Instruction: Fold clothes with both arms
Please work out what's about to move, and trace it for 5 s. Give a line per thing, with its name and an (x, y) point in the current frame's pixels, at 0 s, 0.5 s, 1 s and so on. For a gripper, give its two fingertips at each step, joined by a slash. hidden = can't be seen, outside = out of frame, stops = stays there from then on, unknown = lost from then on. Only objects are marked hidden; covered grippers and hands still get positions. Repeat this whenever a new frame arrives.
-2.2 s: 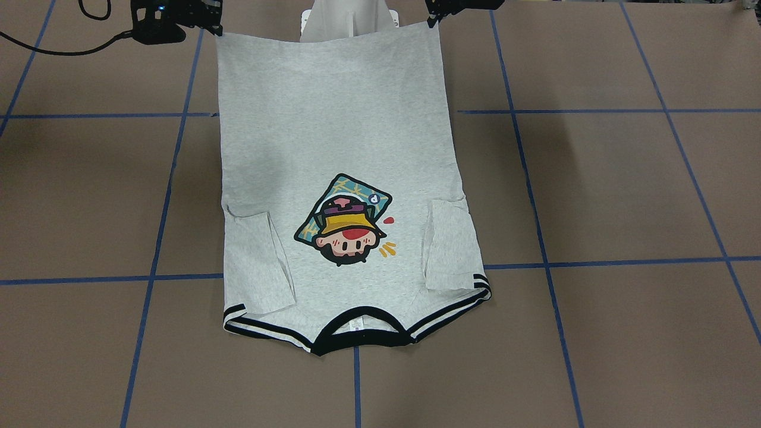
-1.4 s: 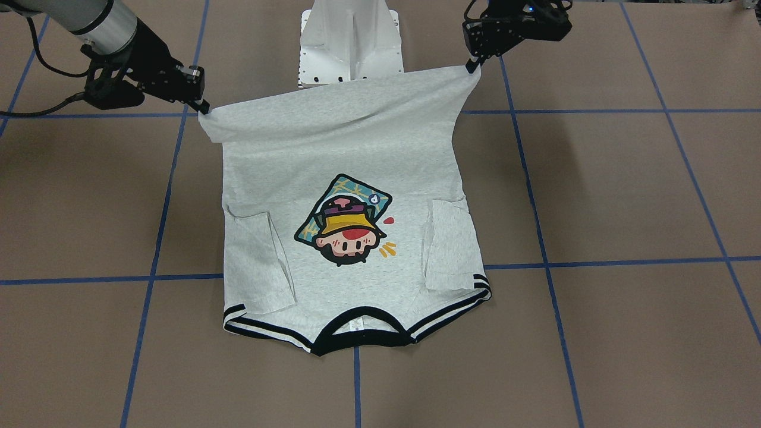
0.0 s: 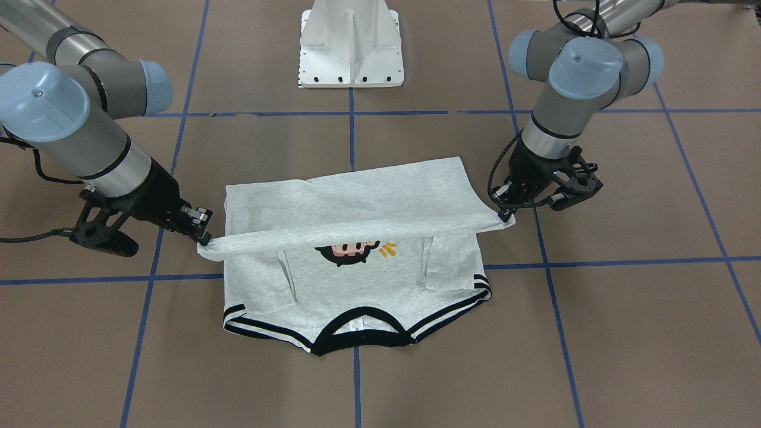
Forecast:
robot's left gripper: (504, 217)/(503, 217) (499, 235)/(498, 235) (492, 260)/(491, 260) (506, 281)/(505, 282) (504, 283)/(503, 284) (500, 282)/(499, 283) (506, 278)/(494, 286) (523, 266)/(490, 288) (522, 262)/(489, 283) stops
robot's right gripper: (208, 239)/(207, 239) (205, 247)/(204, 247) (215, 253)/(214, 253) (221, 270)/(220, 269) (221, 277)/(220, 277) (227, 276)/(226, 276) (235, 279)/(211, 275) (238, 252)/(195, 249) (242, 214)/(202, 210) (254, 206)/(217, 200) (258, 198)/(225, 193)

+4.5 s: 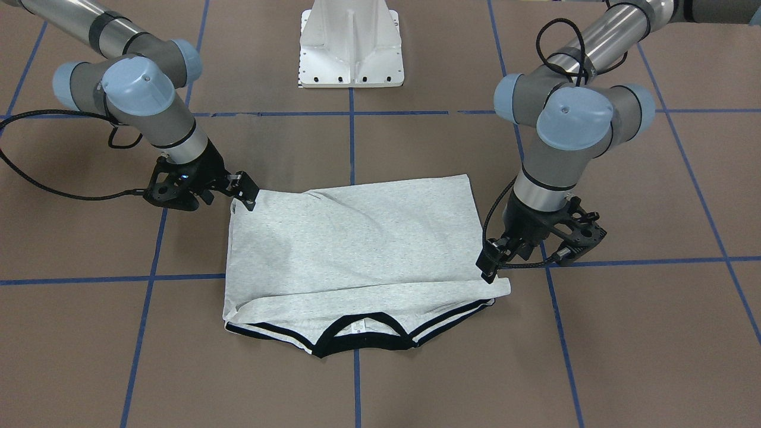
grey T-shirt with black trim: (358, 262) (358, 262) (358, 262) (358, 262) (339, 249) (320, 234) (300, 199) (280, 164) stops
robot's left gripper: (521, 259)/(487, 280) (522, 259)/(489, 280) (522, 259)/(488, 279) (523, 259)/(489, 280) (524, 259)/(490, 280) (523, 258)/(489, 279) (521, 258)/(488, 278) (521, 257)/(488, 277) (490, 235)/(455, 250) (429, 162)/(399, 174) (407, 142)/(381, 156)
robot's right gripper: (254, 205)/(217, 200) (258, 197)/(225, 193) (254, 196)/(229, 193) (243, 194)/(242, 194) (219, 174)/(218, 174) (200, 140)/(198, 140) (207, 70)/(206, 70) (222, 38)/(214, 40) (244, 57)/(209, 65) (229, 83)/(191, 92) (227, 88)/(189, 96)

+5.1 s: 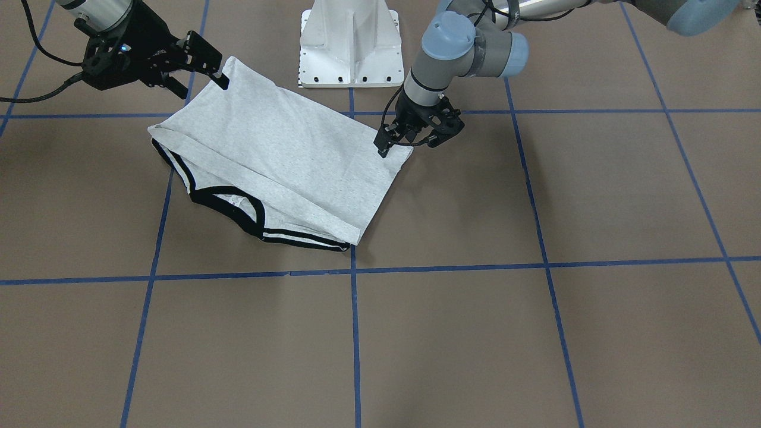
grey T-shirt with black trim: (278, 160) (278, 160) (278, 160) (292, 166) (316, 176) (340, 202) (363, 238) (372, 251) stops
robot's left gripper: (407, 143)/(382, 156) (410, 146)/(388, 159) (407, 149)/(391, 157) (401, 154)/(401, 154) (429, 176)/(428, 177) (459, 262)/(458, 262) (451, 333)/(450, 333) (461, 356)/(454, 360) (544, 362)/(504, 374) (587, 305)/(543, 312) (586, 288)/(541, 294)
robot's right gripper: (227, 88)/(189, 96) (228, 88)/(190, 97) (228, 88)/(190, 97) (227, 90)/(189, 98) (228, 94)/(190, 102) (231, 98)/(193, 107) (230, 103)/(191, 111) (232, 112)/(194, 118) (250, 134)/(211, 139) (290, 140)/(247, 143) (334, 137)/(292, 142)

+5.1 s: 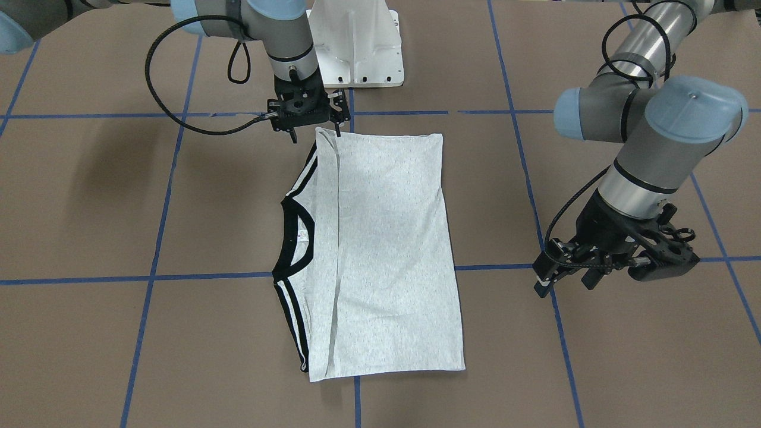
robot's right gripper: (336, 135)/(296, 141) (338, 135)/(308, 144) (333, 138)/(312, 146) (325, 142)/(321, 144) (311, 142)/(311, 142) (287, 134)/(286, 135) (298, 130)/(277, 137) (321, 157)/(281, 168) (325, 186)/(286, 197) (319, 194)/(280, 205) (314, 197)/(276, 208)

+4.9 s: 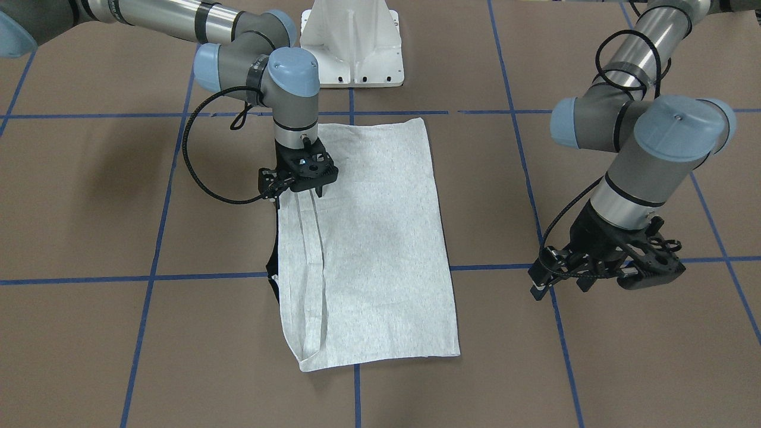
robot's left gripper: (580, 290)/(536, 297) (579, 290)/(536, 297) (578, 290)/(535, 297) (575, 289)/(532, 296) (567, 287)/(524, 293) (567, 287)/(524, 293) (569, 287)/(526, 293) (570, 292)/(528, 298) (569, 293)/(527, 299) (567, 293)/(524, 299) (526, 256)/(485, 258)
robot's right gripper: (315, 197)/(277, 208) (313, 198)/(275, 208) (311, 199)/(273, 209) (302, 202)/(263, 213) (279, 206)/(239, 217) (288, 209)/(246, 222) (325, 244)/(283, 257) (319, 266)/(277, 278) (285, 274)/(242, 287) (252, 273)/(206, 288) (260, 257)/(212, 270)

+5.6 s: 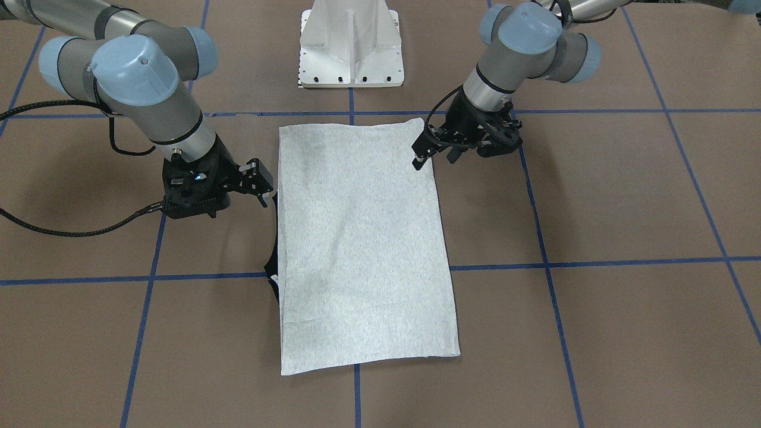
robot's left gripper: (448, 163)/(416, 168) (430, 134)/(403, 144) (427, 122)/(403, 133) (424, 122)/(404, 132) (424, 125)/(406, 134) (418, 128)/(409, 133) (417, 129)/(411, 132) (413, 127)/(412, 128) stops
robot's right gripper: (264, 205)/(217, 215) (276, 183)/(230, 192) (277, 181)/(232, 190) (277, 182)/(231, 190) (276, 183)/(230, 191) (274, 184)/(229, 191) (274, 183)/(229, 191) (295, 169)/(252, 172) (320, 145)/(282, 138) (324, 131)/(292, 118) (323, 129)/(292, 116)

